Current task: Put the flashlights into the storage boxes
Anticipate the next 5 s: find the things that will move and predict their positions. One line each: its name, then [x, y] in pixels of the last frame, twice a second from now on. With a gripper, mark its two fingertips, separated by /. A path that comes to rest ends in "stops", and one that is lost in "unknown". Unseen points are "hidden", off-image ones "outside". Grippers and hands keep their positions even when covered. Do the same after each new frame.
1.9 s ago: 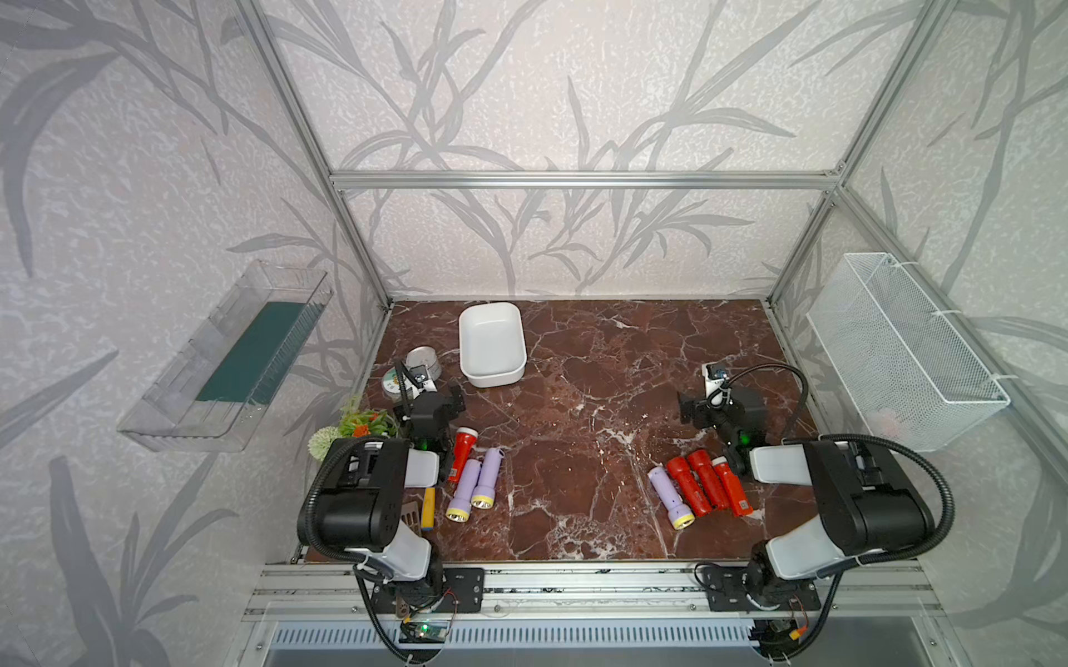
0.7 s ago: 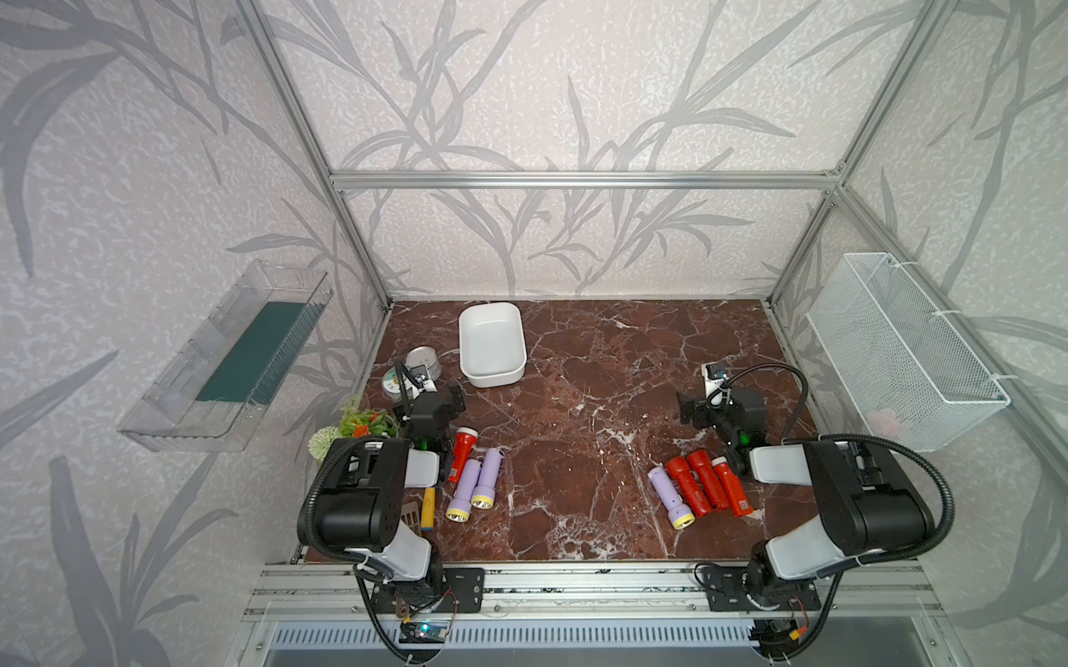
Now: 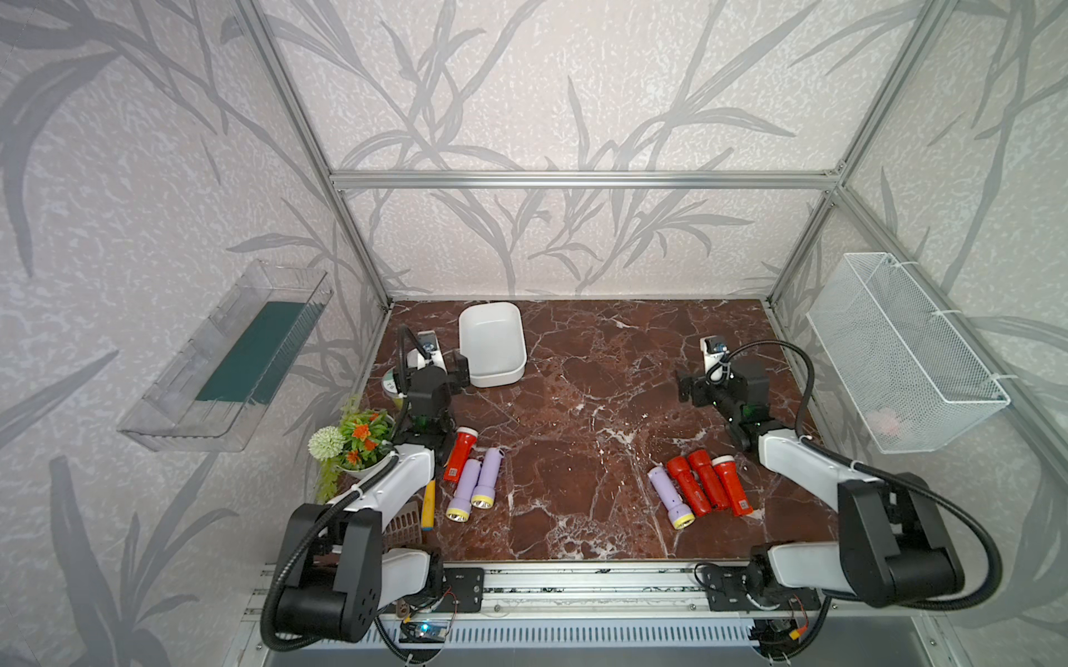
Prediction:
white storage box: [492, 344] [492, 344] [492, 344] [492, 344] [508, 343] [542, 353] [571, 380] [582, 399] stops
robot's left gripper: [407, 359]/[453, 353] [436, 340]/[474, 336] [450, 343]/[483, 335] [460, 348]/[483, 340] [476, 352]/[481, 350] [514, 356]/[516, 356] [542, 387]/[544, 387] [544, 406]/[557, 405] [539, 381]/[566, 380] [534, 389]/[573, 389] [540, 398]/[577, 399]
robot's right gripper: [679, 371]/[717, 363] [672, 350]/[711, 351] [616, 352]/[647, 346] [608, 355]/[639, 349] [609, 359]/[639, 352] [620, 380]/[651, 373] [629, 398]/[661, 391] [638, 415]/[670, 409] [647, 425]/[679, 419] [640, 445]/[672, 437] [645, 457]/[679, 449]

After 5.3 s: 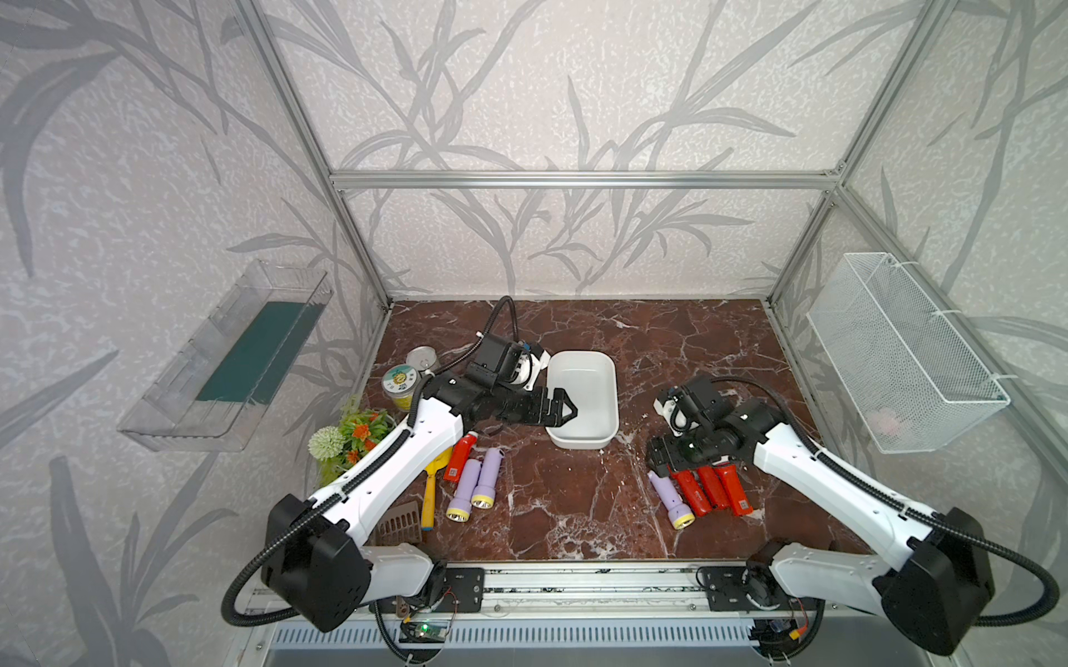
purple flashlight: [671, 497] [671, 497] [671, 497] [671, 497] [668, 497] [662, 497] [658, 495] [656, 491] [655, 487] [650, 476] [631, 438]
robot's left gripper: [541, 412]/[577, 413] [548, 426]/[582, 430] [549, 436]/[583, 449] [543, 442]/[577, 465] [543, 435]/[577, 463] [543, 431]/[576, 461] [543, 426]/[576, 457] [542, 422]/[575, 453] [542, 422]/[575, 453] [542, 418]/[575, 449] [537, 408]/[572, 437]
robot's right gripper: [645, 463]/[679, 454] [651, 484]/[684, 476] [649, 497]/[680, 490] [647, 503]/[676, 497] [648, 505]/[676, 498] [651, 504]/[671, 499] [649, 499]/[665, 494] [646, 494]/[661, 490] [646, 497]/[660, 493] [641, 483]/[656, 479] [623, 438]/[637, 433]

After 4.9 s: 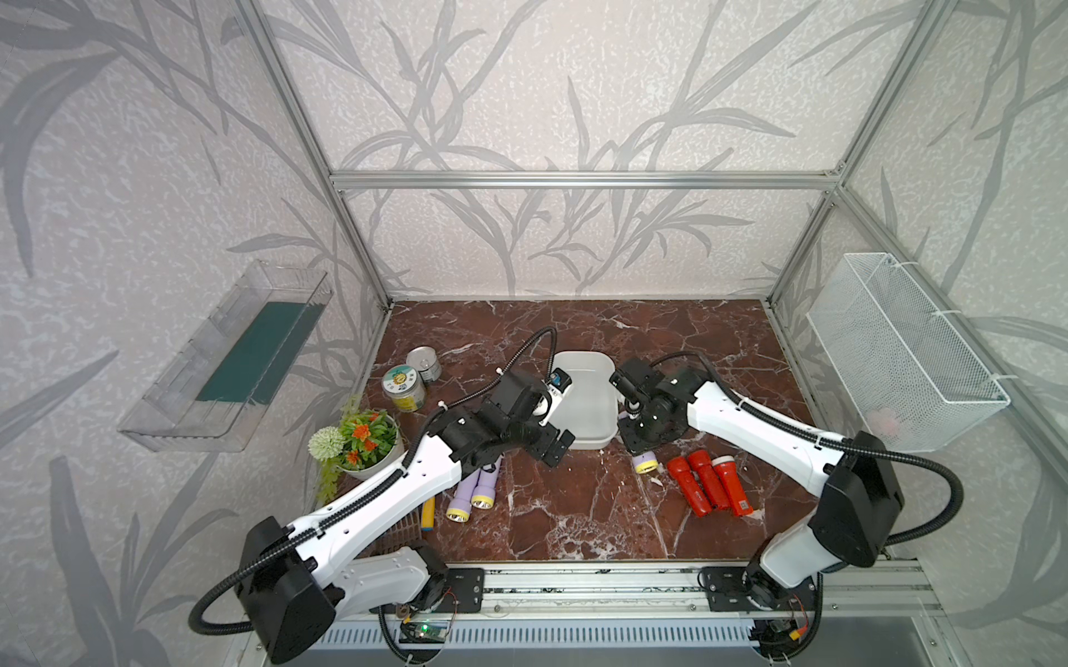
purple flashlight: [636, 445] [611, 407] [590, 386] [585, 389] [596, 384] stops
robot's left gripper: [538, 410]/[573, 440] [532, 402]/[568, 430] [518, 394]/[555, 418] [511, 390]/[549, 412] [513, 387]/[550, 408] [512, 387]/[551, 407] [511, 384]/[549, 404] [518, 384]/[556, 403] [539, 380]/[576, 398] [564, 376]/[600, 395] [577, 391]/[611, 412]
robot's right gripper: [627, 447]/[641, 442] [602, 406]/[616, 401] [577, 386]/[589, 382] [575, 392]/[588, 389] [588, 384]/[601, 383] [591, 386]/[605, 384] [590, 383]/[607, 381] [601, 370]/[619, 367] [638, 439]/[657, 435] [657, 469]/[677, 466] [667, 483]/[689, 482]

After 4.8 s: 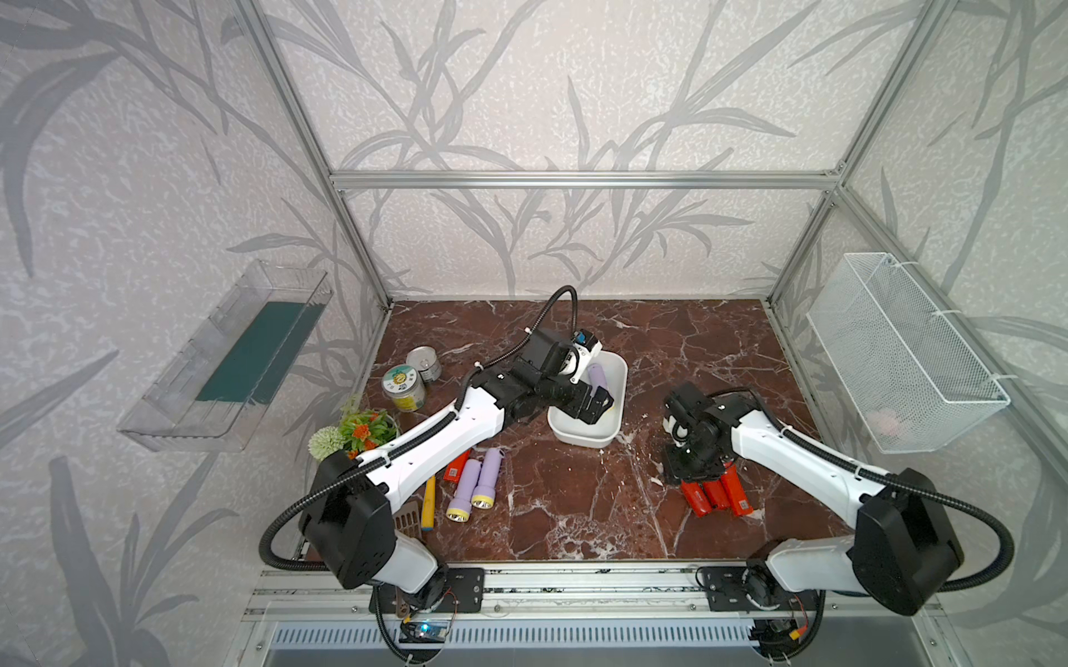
red flashlight: [688, 485] [688, 485] [687, 486] [684, 487] [681, 487] [675, 468] [658, 434] [629, 401] [601, 390] [584, 387] [584, 385]
robot's left gripper: [576, 381]/[611, 402] [578, 389]/[612, 411] [573, 394]/[607, 416] [569, 394]/[604, 415] [564, 395]/[600, 416] [561, 396]/[597, 418] [558, 393]/[594, 415] [546, 390]/[584, 412] [523, 395]/[563, 417] [513, 395]/[555, 417] [510, 400]/[552, 421]
robot's right gripper: [664, 480]/[685, 478] [669, 484]/[691, 482] [670, 481]/[692, 480] [671, 488]/[692, 487] [671, 488]/[686, 488] [667, 480]/[683, 480] [646, 425]/[661, 424] [617, 397]/[631, 397] [589, 384]/[601, 384] [576, 386]/[587, 386] [573, 382]/[585, 382]

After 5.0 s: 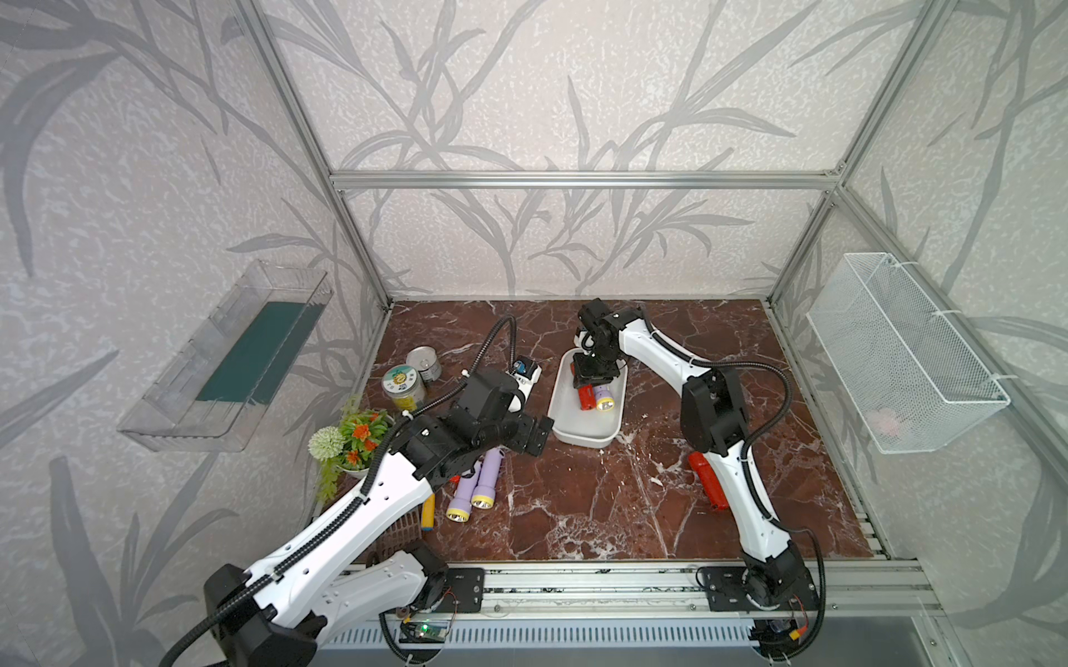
purple flashlight: [487, 479] [487, 479] [487, 479] [487, 479] [487, 479] [487, 479] [489, 478] [498, 476] [507, 474] [515, 470] [520, 461]
robot's left gripper: [510, 401]/[552, 422] [506, 408]/[549, 427] [496, 427]/[539, 440] [491, 449]/[534, 456] [483, 470]/[525, 470] [480, 482]/[521, 479] [479, 485]/[520, 482] [483, 486]/[521, 485] [494, 483]/[525, 482] [500, 481]/[526, 480] [506, 477]/[522, 477]
robot's right gripper: [573, 383]/[585, 382] [573, 385]/[589, 384] [564, 370]/[597, 367] [580, 374]/[615, 368] [586, 376]/[620, 370] [609, 409]/[641, 399] [618, 424]/[648, 411] stops

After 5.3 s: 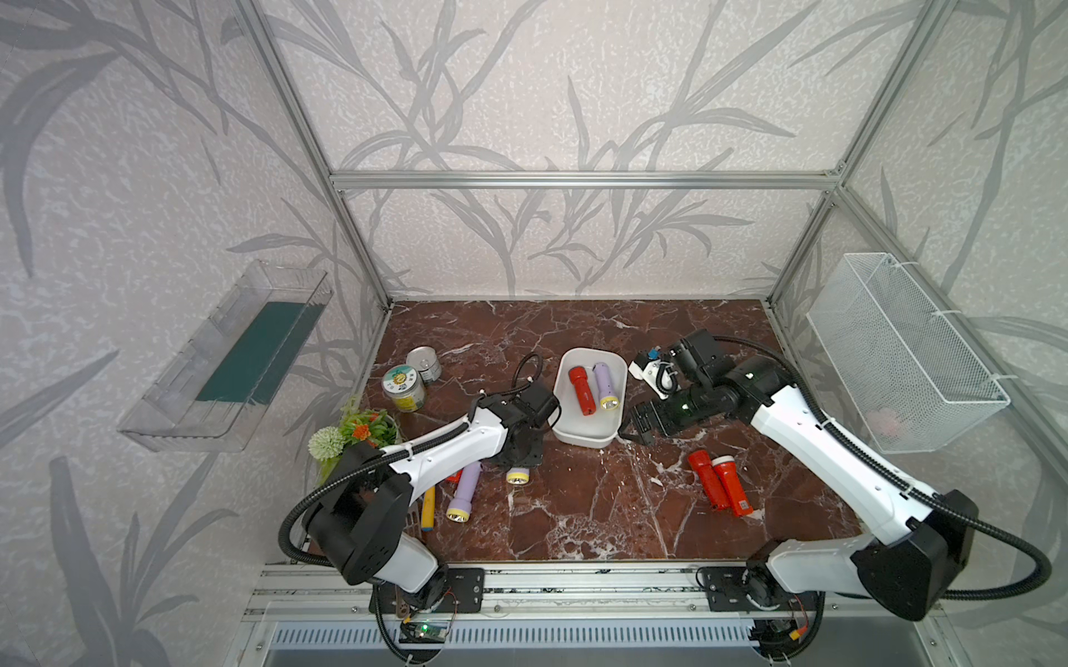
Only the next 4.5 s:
purple flashlight: [522, 455] [541, 415] [567, 387] [587, 374] [593, 375] [596, 379] [591, 390] stops
robot's left gripper: [512, 459]/[528, 459] [531, 409]/[547, 411] [559, 387]/[573, 391] [583, 372]/[597, 375] [592, 379]/[606, 381] [590, 382]/[606, 384] [588, 372]/[608, 375] [547, 374]/[569, 377] [503, 407]/[527, 408] [512, 414]/[543, 413]
robot's right gripper: [619, 432]/[650, 419] [617, 427]/[649, 414] [626, 424]/[660, 411] [634, 421]/[671, 410] [640, 422]/[678, 412] [643, 424]/[681, 415] [645, 426]/[683, 417] [633, 417]/[671, 409] [608, 398]/[642, 392] [630, 432]/[661, 430]

